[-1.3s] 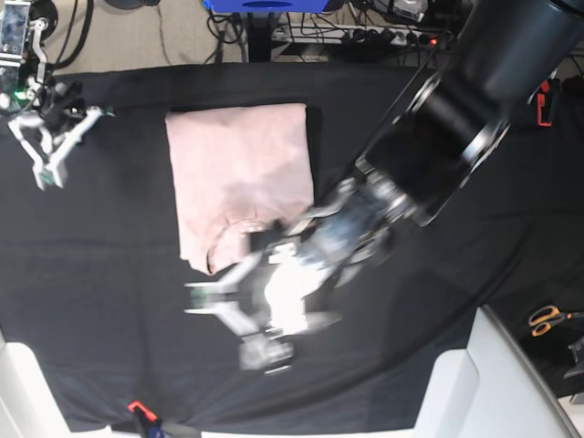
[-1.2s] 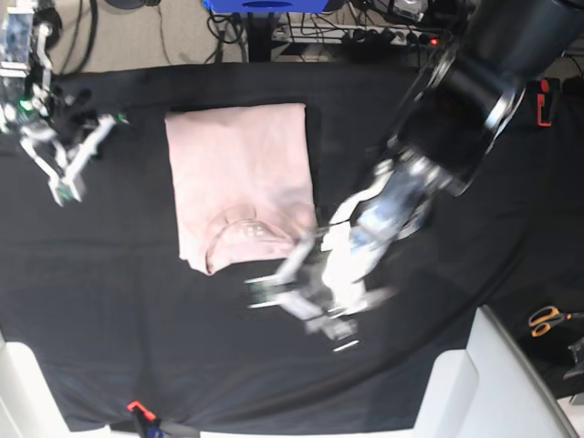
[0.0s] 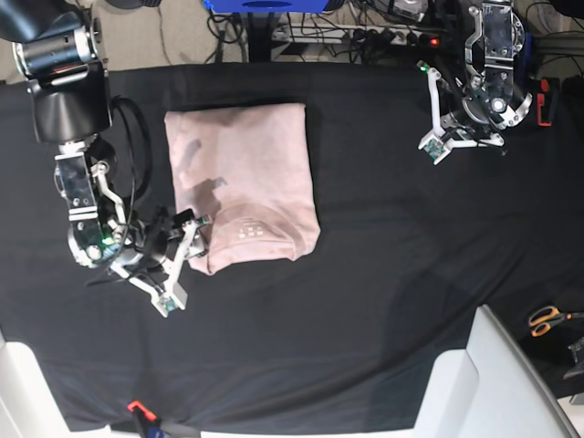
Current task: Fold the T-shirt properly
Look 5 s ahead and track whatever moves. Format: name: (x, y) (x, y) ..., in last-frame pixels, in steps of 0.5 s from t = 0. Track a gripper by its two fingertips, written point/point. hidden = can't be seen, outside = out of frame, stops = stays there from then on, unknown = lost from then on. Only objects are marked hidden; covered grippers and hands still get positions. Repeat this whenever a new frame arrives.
pink T-shirt: (241, 185) (241, 186) (239, 191) (235, 195) (233, 195) (234, 195) stops
robot's left gripper: (441, 119)/(441, 119) (441, 116)/(441, 115) (440, 115)/(440, 115) (440, 117)/(440, 117) (440, 123)/(440, 123) (401, 145)/(401, 145) (290, 181)/(290, 181) (299, 134)/(299, 134) (319, 167)/(319, 167) (294, 132)/(294, 132) (341, 143)/(341, 143)
robot's right gripper: (206, 255)/(178, 267) (203, 258)/(189, 263) (196, 268)/(194, 268) (185, 274)/(183, 274) (189, 261)/(172, 265) (156, 243)/(139, 247) (168, 181)/(168, 181) (174, 148)/(173, 148) (173, 155)/(173, 156) (186, 139)/(185, 139) (153, 145)/(152, 145)

